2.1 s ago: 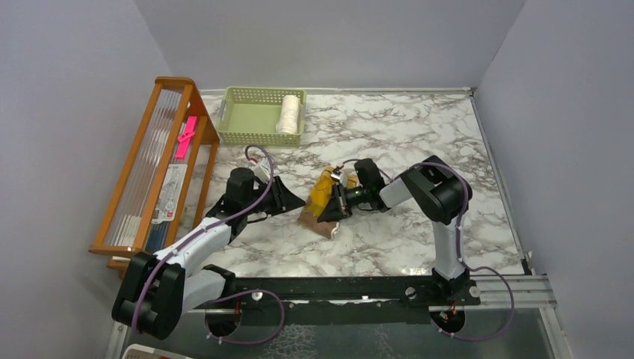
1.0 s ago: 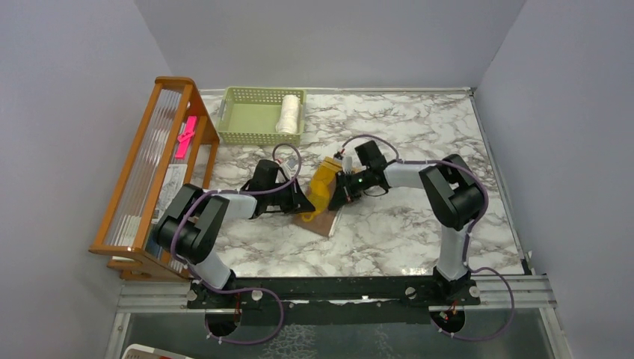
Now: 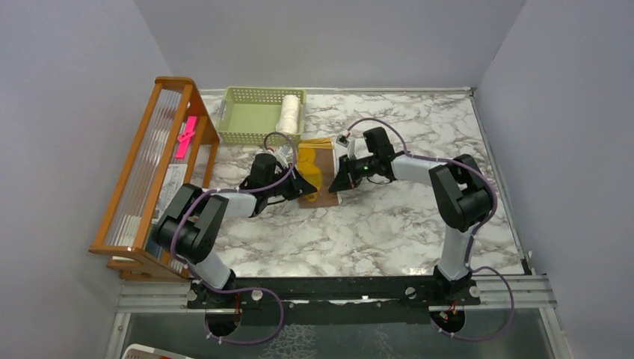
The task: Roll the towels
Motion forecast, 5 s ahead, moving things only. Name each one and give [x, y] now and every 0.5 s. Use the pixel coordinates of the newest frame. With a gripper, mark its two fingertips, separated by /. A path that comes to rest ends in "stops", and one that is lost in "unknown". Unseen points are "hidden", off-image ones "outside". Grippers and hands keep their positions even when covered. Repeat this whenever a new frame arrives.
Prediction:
brown and yellow towel: [318, 174] [317, 174] [317, 174] [317, 174] [317, 174] [317, 175] [315, 184] [314, 196] stops
robot's left gripper: [316, 189]/[316, 189] [304, 197]/[304, 197] [304, 197]/[304, 197] [293, 169]/[293, 169] [281, 182]/[281, 182] [280, 182]/[280, 182] [283, 185]/[283, 185] [309, 204]/[309, 204] [310, 226]/[310, 226] [307, 212]/[307, 212] [299, 193]/[299, 193]
robot's right gripper: [329, 190]/[329, 190] [331, 200]/[331, 200] [334, 190]/[335, 190] [322, 206]/[327, 179] [320, 217]/[318, 200] [314, 206]/[313, 199] [307, 215]/[307, 213] [312, 228]/[312, 227] [314, 227]/[314, 226] [309, 220]/[309, 220] [313, 221]/[313, 221]

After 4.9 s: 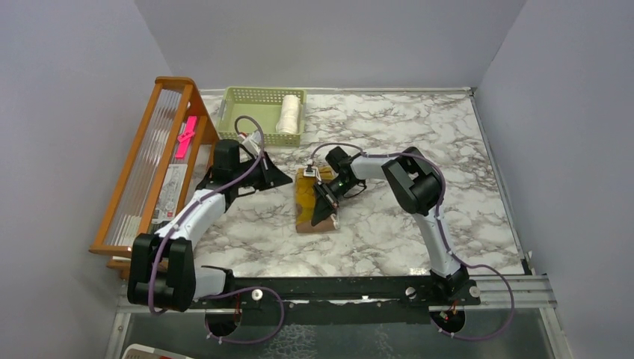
brown and yellow towel: [316, 200] [320, 197] [321, 195] [323, 192] [323, 192] [324, 193] [327, 196] [331, 198] [334, 198] stops
robot's left gripper: [292, 180]/[292, 180] [311, 219]/[311, 219] [310, 217]/[310, 217] [312, 215]/[312, 215] [312, 215]/[312, 215] [312, 215]/[312, 215] [308, 213]/[308, 213] [309, 209]/[309, 209] [316, 210]/[316, 210] [321, 216]/[321, 216] [321, 216]/[321, 216]
robot's right gripper: [313, 223]/[313, 224] [311, 216]/[312, 217] [313, 215]/[315, 215] [326, 210]/[333, 190] [328, 219]/[330, 197] [326, 221]/[326, 213] [330, 224]/[330, 223] [336, 225]/[337, 225] [336, 224]/[337, 224] [329, 208]/[339, 205] [325, 210]/[339, 184]

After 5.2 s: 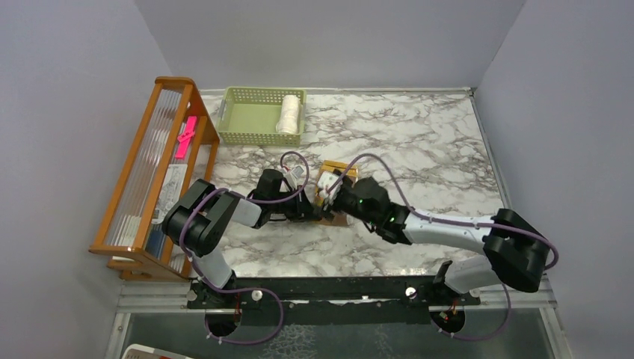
brown and yellow towel: [336, 193] [336, 193] [336, 191] [337, 186] [333, 199] [330, 212] [334, 213] [334, 210] [339, 205] [346, 200] [346, 199]
robot's left gripper: [321, 216]/[321, 216] [321, 216]/[321, 216] [319, 214]/[319, 214] [313, 207]/[313, 207] [289, 167]/[289, 167] [292, 190]/[292, 190] [315, 207]/[316, 207] [323, 219]/[323, 219] [325, 218]/[325, 218] [329, 215]/[329, 215] [330, 215]/[330, 215]
robot's right gripper: [312, 205]/[323, 181] [328, 227]/[329, 209] [318, 222]/[319, 207] [314, 210]/[315, 207] [309, 224]/[310, 223] [317, 218]/[317, 218] [323, 224]/[323, 225] [321, 219]/[322, 220] [324, 208]/[328, 210] [328, 197]/[336, 184] [332, 234]/[333, 219]

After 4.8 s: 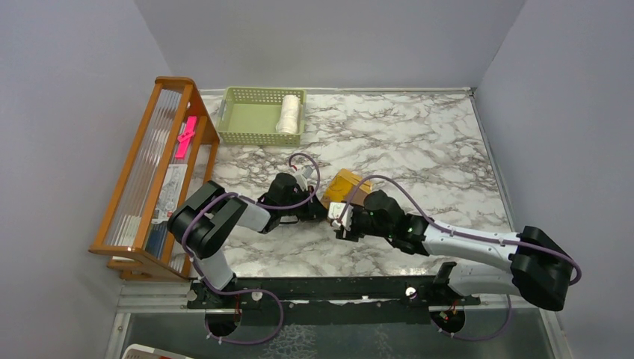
brown and yellow towel: [346, 199] [346, 199] [346, 198] [346, 197] [344, 195] [343, 194] [337, 191] [331, 198] [328, 209] stops
robot's left gripper: [330, 215]/[330, 215] [330, 215]/[330, 215] [331, 214]/[331, 214] [331, 215]/[331, 215] [330, 214]/[330, 214] [330, 214]/[330, 214] [312, 204]/[314, 204] [304, 192]/[308, 192] [311, 209]/[319, 206] [324, 210]/[324, 210] [328, 216]/[328, 216]
robot's right gripper: [334, 229]/[336, 214] [333, 235]/[333, 222] [336, 228]/[336, 214] [332, 224]/[333, 213] [338, 219]/[341, 204] [345, 218]/[348, 206] [345, 210]/[346, 208] [333, 214]/[334, 213] [330, 229]/[331, 230] [330, 230]/[331, 230] [330, 214]/[341, 213]

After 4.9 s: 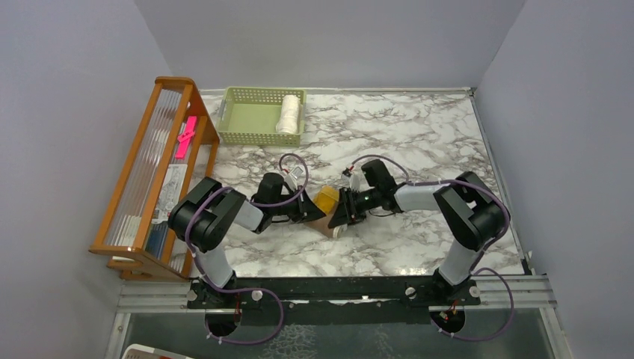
robot's left gripper: [326, 216]/[326, 216] [329, 215]/[329, 215] [329, 215]/[329, 215] [329, 215]/[329, 215] [303, 202]/[303, 202] [297, 194]/[297, 194] [313, 201]/[313, 201] [317, 214]/[317, 214] stops
robot's right gripper: [329, 224]/[335, 225] [340, 207]/[351, 189] [328, 243]/[330, 221] [331, 234]/[333, 222] [331, 220]/[332, 218] [330, 228]/[330, 227] [329, 228]/[330, 228] [329, 226]/[331, 226] [326, 210]/[337, 193] [326, 243]/[329, 219] [327, 225]/[328, 218]

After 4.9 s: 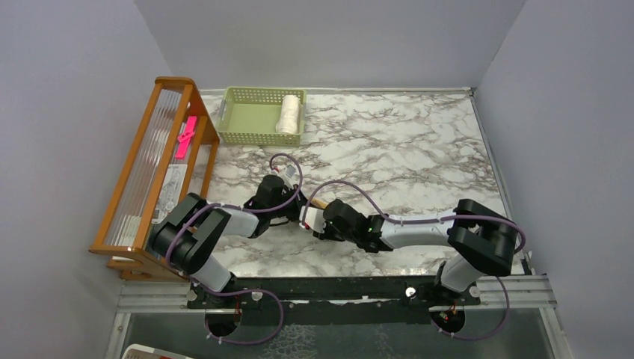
brown and yellow towel: [322, 217] [316, 214] [317, 209] [316, 206] [316, 208] [316, 208] [320, 200] [299, 142] [272, 100] [266, 99] [268, 106]
robot's left gripper: [319, 211]/[319, 211] [295, 205]/[295, 205] [284, 205]/[291, 201] [297, 217]/[309, 208] [305, 212]/[314, 203] [310, 210]/[316, 201] [315, 205]/[317, 203] [292, 133]/[296, 132] [268, 95]/[272, 94] [252, 89]/[256, 89] [268, 110]/[272, 110]
robot's right gripper: [327, 226]/[329, 218] [327, 221]/[329, 216] [325, 218]/[328, 215] [321, 215]/[323, 213] [320, 216]/[322, 215] [320, 217]/[322, 217] [320, 219]/[324, 217] [348, 166]/[356, 159] [351, 187]/[360, 179] [354, 194]/[363, 184] [352, 197]/[361, 188]

